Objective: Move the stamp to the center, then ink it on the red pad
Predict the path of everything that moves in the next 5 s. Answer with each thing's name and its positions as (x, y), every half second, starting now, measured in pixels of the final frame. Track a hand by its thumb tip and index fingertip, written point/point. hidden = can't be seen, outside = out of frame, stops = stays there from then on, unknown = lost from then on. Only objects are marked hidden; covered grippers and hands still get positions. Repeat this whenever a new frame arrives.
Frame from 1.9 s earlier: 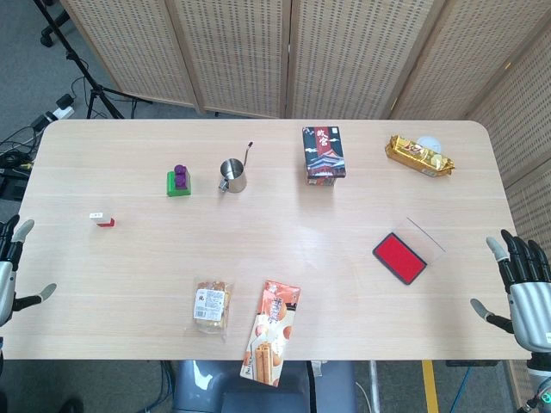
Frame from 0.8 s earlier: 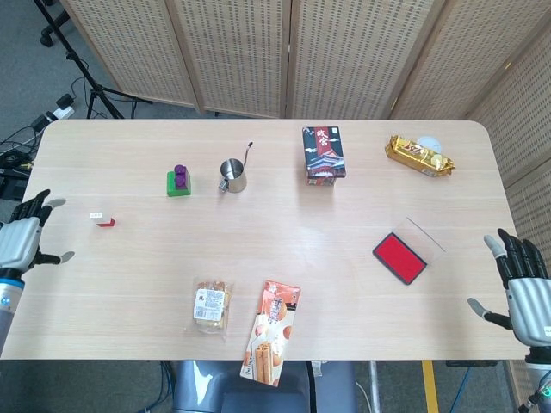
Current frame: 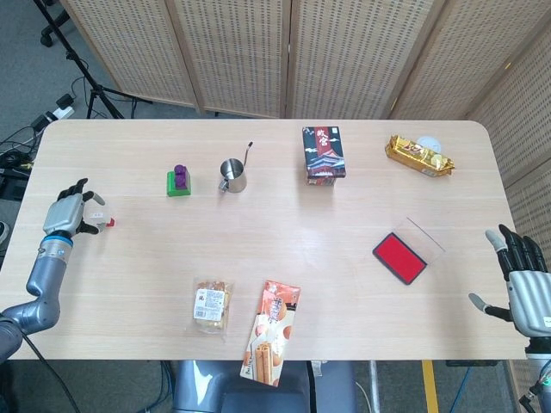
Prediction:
small white and red stamp: (102, 219) (102, 219) (102, 218) (137, 214) (210, 221) (262, 230) (269, 234) stops
left robot hand: (103, 225)/(103, 203) (102, 225)/(102, 208) (101, 220)/(101, 209) (134, 214)/(136, 206) (207, 223)/(211, 213) (260, 231)/(264, 221) (268, 236)/(272, 226) (269, 237)/(272, 229) (275, 236)/(279, 204) (254, 224)/(263, 177) (139, 191)/(133, 136)
right robot hand: (471, 295)/(487, 231) (472, 295)/(489, 231) (472, 294)/(490, 231) (474, 294)/(493, 231) (477, 294)/(499, 230) (482, 292)/(506, 227) (486, 290)/(511, 225) (486, 290)/(511, 225) (488, 289)/(515, 224) (485, 291)/(509, 226) (458, 276)/(469, 212)

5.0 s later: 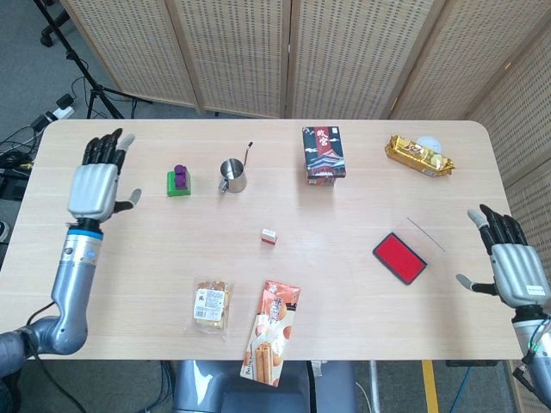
small white and red stamp: (269, 237) (269, 237) (269, 237) (269, 237) (269, 237) (269, 237) (269, 237) (269, 237) (277, 223) (349, 231) (397, 243)
left robot hand: (139, 191)/(133, 136) (57, 231)/(29, 166) (54, 239)/(24, 175) (52, 236)/(21, 171) (47, 234)/(13, 170) (44, 233)/(10, 169) (44, 234)/(10, 169) (45, 235)/(12, 170) (52, 237)/(22, 173) (59, 243)/(33, 178) (64, 247)/(40, 181)
right robot hand: (458, 276)/(469, 212) (392, 250)/(384, 187) (314, 250)/(304, 206) (287, 244)/(286, 221) (277, 246)/(276, 227) (273, 245)/(272, 227) (274, 242)/(273, 228) (273, 239)/(274, 230) (283, 225)/(282, 215) (356, 234)/(355, 223) (404, 245)/(404, 234)

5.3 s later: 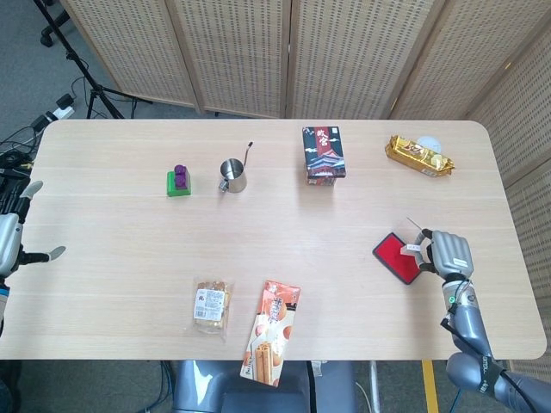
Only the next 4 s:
small white and red stamp: (410, 251) (404, 253) (405, 254) (400, 253) (374, 246) (341, 243) (324, 249) (324, 252) (323, 255)
right robot hand: (418, 254)/(417, 244) (412, 256)/(411, 246) (412, 258)/(412, 247) (406, 256)/(406, 246) (381, 248)/(380, 238) (348, 244)/(346, 234) (330, 250)/(328, 240) (330, 252)/(328, 242) (329, 255)/(327, 245)

